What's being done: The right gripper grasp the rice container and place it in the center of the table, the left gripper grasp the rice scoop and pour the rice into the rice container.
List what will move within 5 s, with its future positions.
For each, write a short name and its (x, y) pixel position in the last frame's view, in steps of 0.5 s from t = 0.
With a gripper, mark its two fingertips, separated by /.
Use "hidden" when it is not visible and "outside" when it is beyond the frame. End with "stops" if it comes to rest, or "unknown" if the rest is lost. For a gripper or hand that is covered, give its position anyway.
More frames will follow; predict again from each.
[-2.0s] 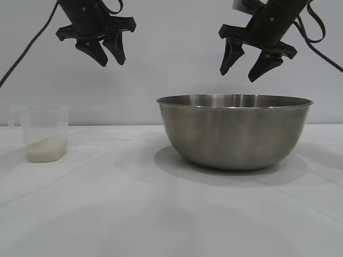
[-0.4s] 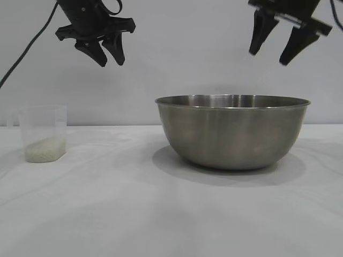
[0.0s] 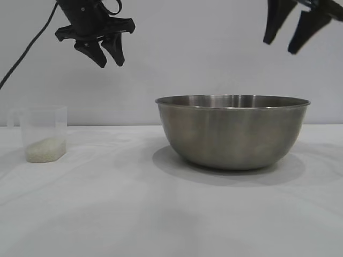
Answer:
stainless steel bowl: (233, 130) (233, 130) (233, 130) (232, 130) (227, 131) (216, 130) (205, 130) (198, 130) stops
right gripper: (267, 43)/(292, 53) (280, 81)/(308, 91) (284, 111)/(310, 122) (288, 115)/(302, 120) (284, 107)/(295, 110) (272, 85)/(289, 90) (260, 64)/(283, 71) (253, 51)/(280, 60) outside outside outside

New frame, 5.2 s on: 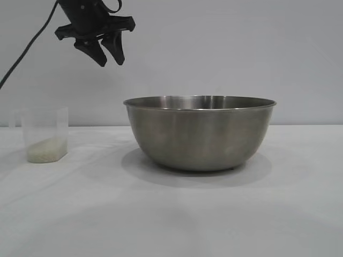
clear plastic measuring cup: (44, 134) (45, 134) (45, 134) (45, 134) (45, 134) (45, 134) (45, 134) (45, 134) (48, 134) (56, 133) (61, 132)
left gripper: (103, 66)/(121, 65) (71, 25)/(92, 25) (38, 11)/(48, 22) (13, 37)/(8, 59) (8, 85)/(2, 105) (16, 117)/(7, 133) (25, 112)/(12, 123) (30, 122)/(16, 128) (39, 133)/(26, 133) (54, 129)/(41, 129) (63, 123)/(51, 122)

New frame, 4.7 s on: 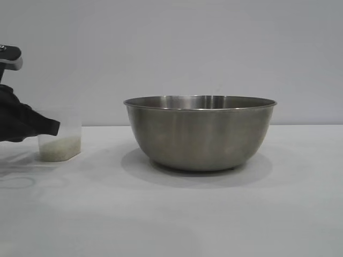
clear plastic measuring cup: (58, 133) (62, 131) (80, 116) (133, 80) (171, 56) (178, 55) (169, 31) (111, 36) (67, 82) (55, 123) (57, 134)
left gripper: (58, 128)/(46, 127) (65, 120)/(54, 120) (83, 100)/(72, 101) (141, 54)/(133, 58) (187, 23)/(180, 29) (204, 22)/(196, 30) outside (108, 44)/(100, 42) (73, 68)/(63, 68) (56, 103)/(46, 104) outside

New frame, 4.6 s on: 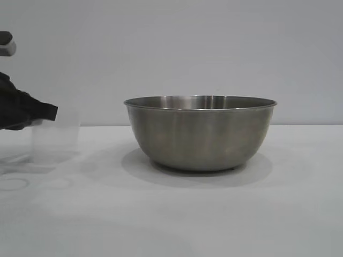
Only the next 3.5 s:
clear plastic measuring cup: (55, 134) (58, 134) (61, 134) stops

